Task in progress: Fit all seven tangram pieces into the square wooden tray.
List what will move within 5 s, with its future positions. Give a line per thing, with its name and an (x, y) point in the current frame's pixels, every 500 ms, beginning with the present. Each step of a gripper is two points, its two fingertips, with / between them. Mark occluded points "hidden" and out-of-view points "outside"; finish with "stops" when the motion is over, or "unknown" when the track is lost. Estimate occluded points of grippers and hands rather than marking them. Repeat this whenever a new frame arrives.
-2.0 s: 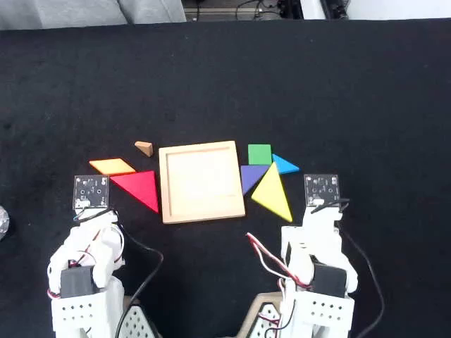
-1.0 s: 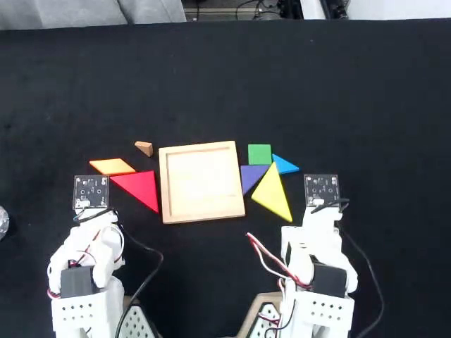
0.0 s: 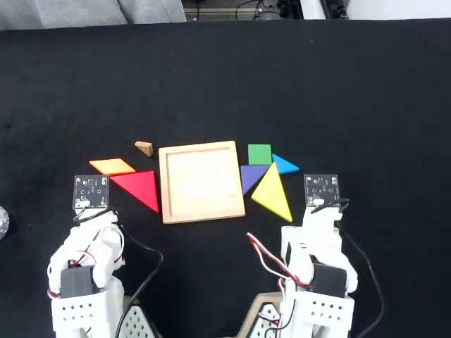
left gripper: (106, 215)/(100, 215) (106, 215)/(100, 215) (106, 215)/(100, 215) (110, 213)/(104, 213) (117, 211)/(111, 210) (123, 208)/(118, 207) stops
right gripper: (307, 213)/(313, 213) (307, 213)/(313, 213) (304, 212)/(310, 212) (296, 201)/(305, 199) (286, 183)/(300, 179) (275, 166)/(295, 159) (275, 176)/(298, 168) (271, 184)/(300, 177) (266, 190)/(295, 183) (258, 193)/(288, 185) (256, 195)/(286, 187)

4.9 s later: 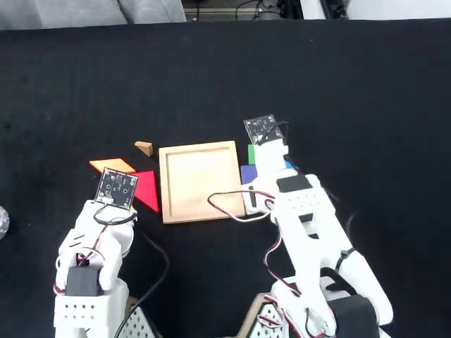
yellow large triangle: hidden hidden hidden hidden (274, 195) (270, 201) hidden hidden hidden hidden (205, 195)
left gripper: (125, 208)/(119, 206) (125, 208)/(119, 206) (125, 208)/(119, 206) (125, 208)/(119, 206) (125, 208)/(119, 206) (125, 208)/(119, 206) (125, 208)/(119, 206) (125, 208)/(119, 206) (125, 208)/(119, 206) (86, 208)/(80, 208) (83, 205)/(77, 206)
right gripper: (256, 195)/(286, 187) (255, 196)/(286, 188) (254, 195)/(285, 188) (254, 195)/(284, 188) (256, 196)/(283, 189) (249, 197)/(275, 190) (223, 191)/(249, 183) (202, 204)/(216, 182) (210, 198)/(214, 173) (211, 187)/(213, 162) (218, 204)/(211, 178)

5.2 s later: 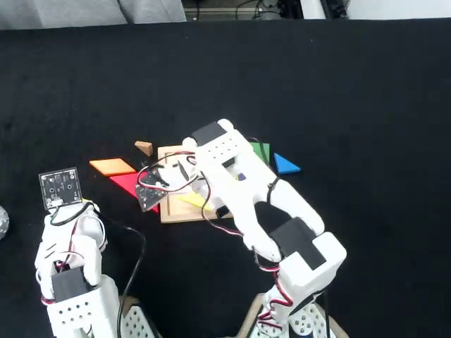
yellow large triangle: (205, 195) (204, 181) (202, 168) (196, 179) (193, 192) (193, 201) stops
right gripper: (221, 211)/(210, 184) (206, 188)/(214, 175) (192, 165)/(218, 165) (185, 171)/(210, 180) (181, 183)/(206, 194) (187, 192)/(210, 196) (206, 184)/(221, 175) (217, 179)/(227, 169) (220, 197)/(228, 188) (197, 198)/(205, 189) (170, 203)/(177, 195)

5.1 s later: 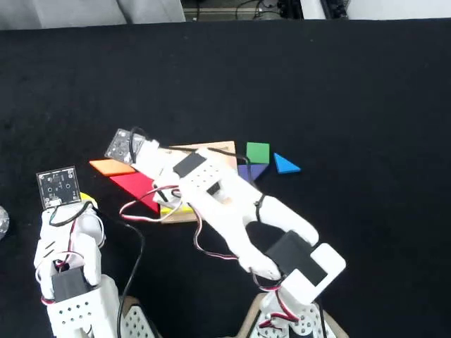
yellow large triangle: (193, 201) (202, 201) stops
red large triangle: (141, 187) (141, 187) (141, 187) (141, 187) (141, 187) (141, 187) (141, 187) (141, 185) (138, 191) (136, 197) (137, 201)
left gripper: (80, 197)/(74, 198) (78, 197)/(72, 198) (90, 195)/(84, 196) (117, 178)/(107, 179) (142, 165)/(119, 175) (165, 173)/(132, 192) (157, 167)/(126, 192) (160, 169)/(129, 194) (157, 173)/(125, 198) (154, 178)/(121, 202) (157, 185)/(126, 205)
right gripper: (165, 204)/(171, 197) (194, 188)/(201, 182) (212, 164)/(219, 159) (224, 163)/(231, 159) (225, 164)/(232, 160) stops

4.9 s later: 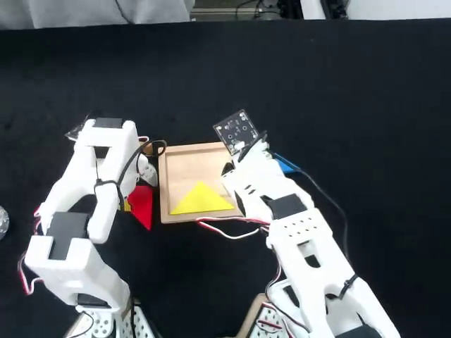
yellow large triangle: (202, 201) (204, 201) (209, 201) (210, 201) (218, 201) stops
red large triangle: (137, 201) (137, 201) (137, 201) (137, 201) (137, 201) (137, 201) (138, 200) (137, 199) (135, 200) (141, 196) (178, 178)
square wooden tray: (199, 182) (201, 182) (206, 182) (208, 182) (216, 182) stops
left gripper: (157, 185)/(127, 205) (161, 184)/(124, 205) (168, 181)/(120, 209) (157, 184)/(115, 207) (175, 185)/(123, 213) (172, 180)/(123, 213) (167, 182)/(124, 211) (159, 187)/(126, 205) (158, 192)/(124, 203) (166, 198)/(128, 194) (203, 180)/(166, 175)
right gripper: (225, 167)/(233, 163) (225, 167)/(233, 163) (225, 167)/(233, 163) (225, 167)/(233, 163) (225, 167)/(233, 163) (225, 167)/(233, 163) (225, 167)/(233, 163) (225, 167)/(233, 163) (225, 167)/(233, 163) (232, 164)/(239, 160) (261, 152)/(268, 149)

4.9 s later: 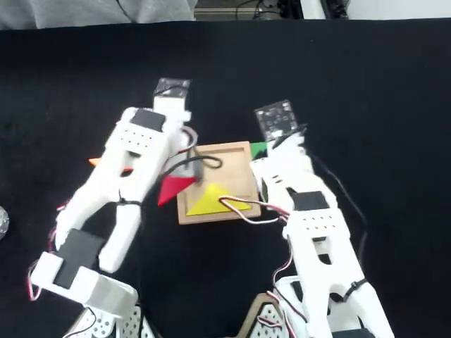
red large triangle: (173, 178) (199, 177) (199, 177) (199, 177) (199, 177) (195, 180) (191, 188) stops
left gripper: (199, 181)/(161, 176) (221, 176)/(187, 172) (221, 176)/(187, 172) (215, 180)/(171, 181) (168, 172)/(116, 180) (132, 177)/(92, 190) (135, 182)/(95, 195) (136, 182)/(97, 195) (133, 182)/(93, 195) (132, 182)/(92, 195) (137, 163)/(97, 173)
right gripper: (259, 153)/(266, 150) (268, 148)/(276, 146) (268, 148)/(276, 146) (268, 146)/(276, 144) (235, 163)/(242, 159) (209, 173)/(216, 168) (216, 182)/(223, 178) (244, 181)/(251, 177) (245, 182)/(252, 177) (233, 189)/(240, 184) (252, 171)/(259, 168)

